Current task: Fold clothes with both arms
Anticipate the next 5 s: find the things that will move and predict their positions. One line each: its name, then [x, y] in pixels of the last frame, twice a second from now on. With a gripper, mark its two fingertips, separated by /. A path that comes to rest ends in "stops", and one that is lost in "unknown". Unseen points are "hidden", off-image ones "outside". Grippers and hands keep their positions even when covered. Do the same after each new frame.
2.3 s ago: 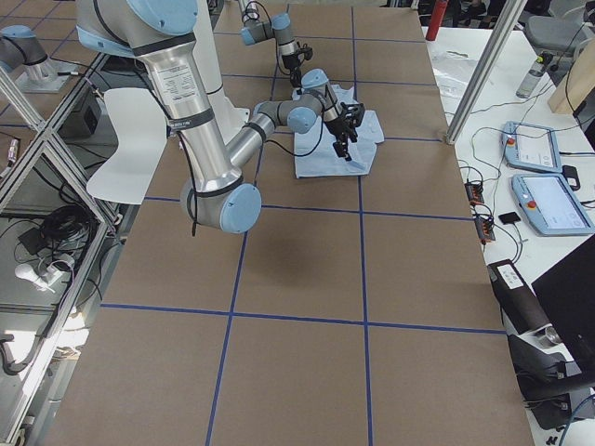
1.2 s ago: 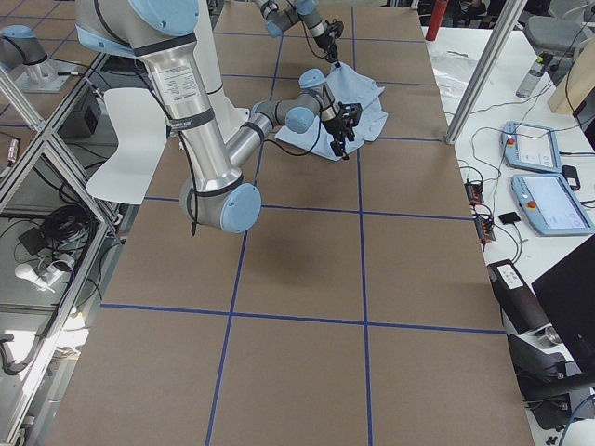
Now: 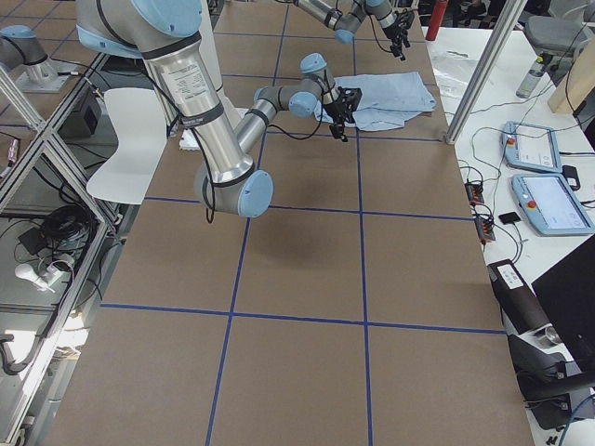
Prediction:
robot's left gripper: [408, 50]/[404, 61] [398, 43]/[392, 56] [396, 43]/[391, 56] [394, 44]/[389, 56] [393, 45]/[389, 57] [393, 45]/[388, 57] [392, 45]/[387, 56] stops
robot's right gripper: [352, 125]/[346, 142] [362, 112]/[352, 127] [359, 111]/[348, 122] [363, 113]/[353, 123] [364, 116]/[355, 126] [361, 119]/[354, 128] [360, 120]/[354, 127] [358, 123]/[357, 123] [358, 121]/[358, 121] [361, 119]/[356, 125] [361, 123]/[356, 129]

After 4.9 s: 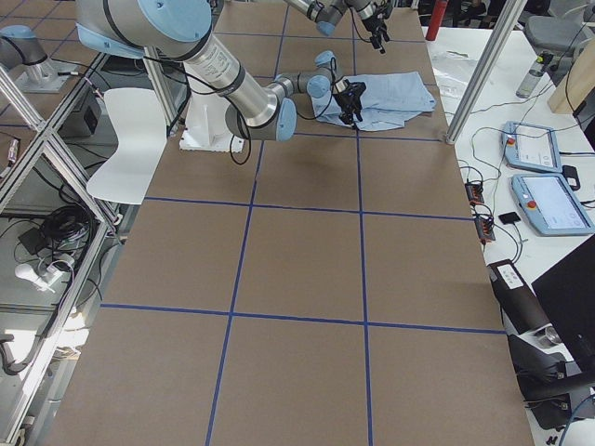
light blue shirt: [373, 100] [373, 100] [373, 100] [369, 107] [360, 120] [351, 131] stops
robot's right gripper: [361, 122]/[356, 129] [361, 123]/[357, 129] [360, 125]/[360, 125] [361, 125]/[361, 125] [337, 142]/[337, 143] [330, 151]/[330, 151] [336, 138]/[331, 147] [351, 119]/[344, 131] [352, 125]/[349, 134] [349, 128]/[348, 136] [349, 130]/[348, 137]

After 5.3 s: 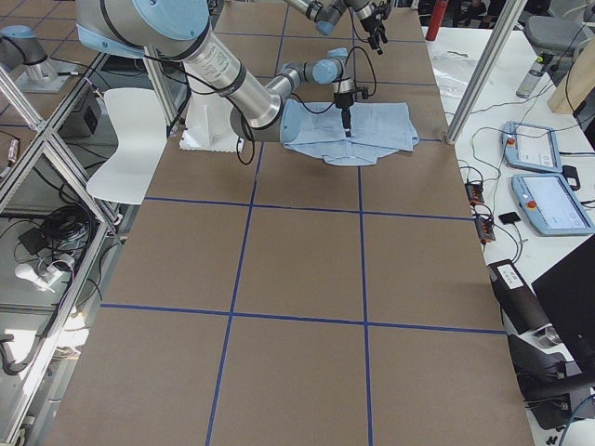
robot's left gripper: [386, 44]/[381, 55] [386, 44]/[381, 55] [386, 44]/[381, 55] [382, 47]/[376, 56] [353, 54]/[347, 59] [318, 76]/[315, 77] [297, 93]/[298, 96] [288, 102]/[289, 107] [287, 105]/[289, 110] stops
robot's right gripper: [349, 132]/[348, 137] [346, 141]/[347, 146] [341, 159]/[344, 164] [337, 141]/[340, 150] [328, 121]/[327, 137] [323, 122]/[317, 142] [319, 119]/[310, 139] stops

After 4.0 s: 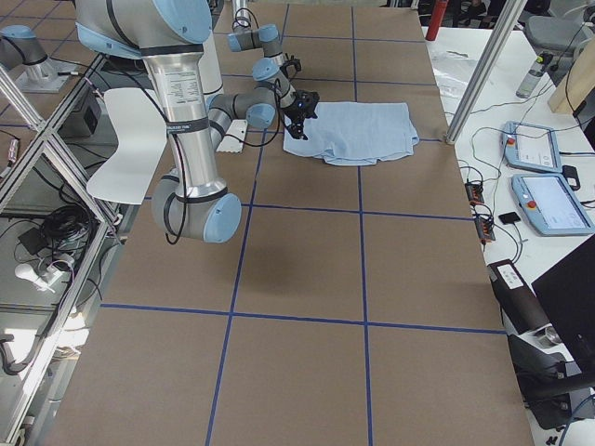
robot's right gripper: [315, 119]/[307, 139] [315, 120]/[307, 139] [315, 120]/[306, 140] [309, 120]/[299, 139] [297, 125]/[284, 139] [296, 128]/[282, 140] [296, 133]/[282, 144] [296, 135]/[283, 146] [296, 135]/[283, 146] [297, 131]/[285, 141] [299, 130]/[287, 140]

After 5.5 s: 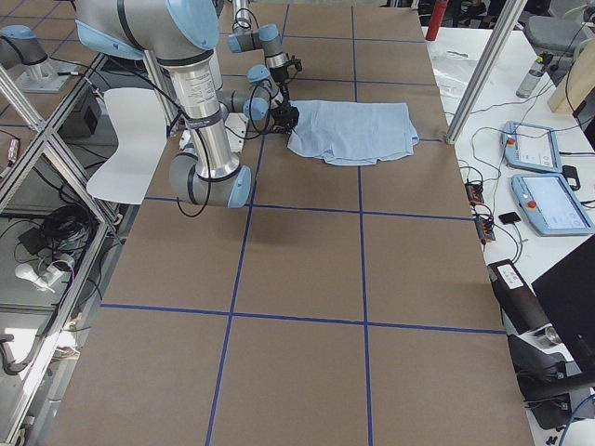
light blue shirt: [351, 131] [338, 129] [326, 126] [317, 125] [319, 126] [321, 127] [325, 128] [331, 130] [335, 130] stops
robot's left gripper: [289, 110]/[289, 110] [289, 108]/[289, 108] [283, 92]/[283, 92] [267, 71]/[267, 71] [280, 77]/[280, 77] [316, 80]/[316, 80] [343, 85]/[343, 86] [353, 97]/[353, 98] [356, 94]/[356, 96] [356, 80]/[353, 89] [355, 77]/[351, 87]
robot's right gripper: [295, 136]/[295, 136] [297, 132]/[297, 132] [289, 119]/[288, 120] [270, 103]/[269, 104] [279, 102]/[279, 102] [311, 102]/[310, 102] [339, 110]/[339, 110] [355, 117]/[354, 118] [365, 114]/[359, 123] [366, 108]/[357, 123] [360, 127]/[353, 141]

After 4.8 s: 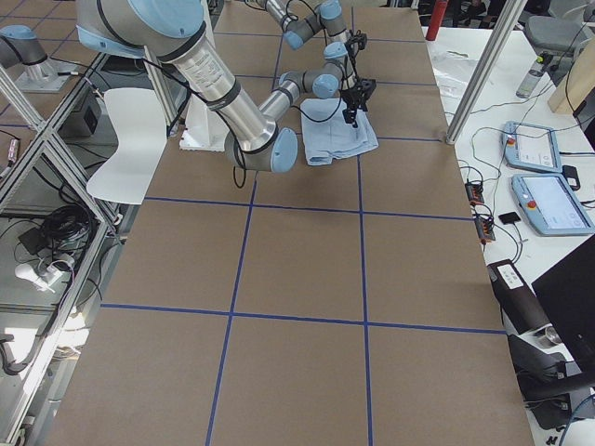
robot's left gripper: [355, 77]/[351, 87] [355, 77]/[351, 87] [355, 77]/[351, 87] [355, 76]/[351, 86] [355, 76]/[351, 86] [352, 73]/[347, 82] [339, 53]/[332, 62] [340, 14]/[330, 23] outside outside outside
robot's right gripper: [364, 117]/[355, 132] [348, 132]/[340, 146] [326, 135]/[319, 149] [320, 140]/[313, 155] [318, 142]/[312, 157] [321, 132]/[315, 147] [331, 141]/[329, 157] [329, 197]/[335, 218] [292, 254]/[293, 284] [271, 277]/[269, 310] [268, 279]/[268, 312]

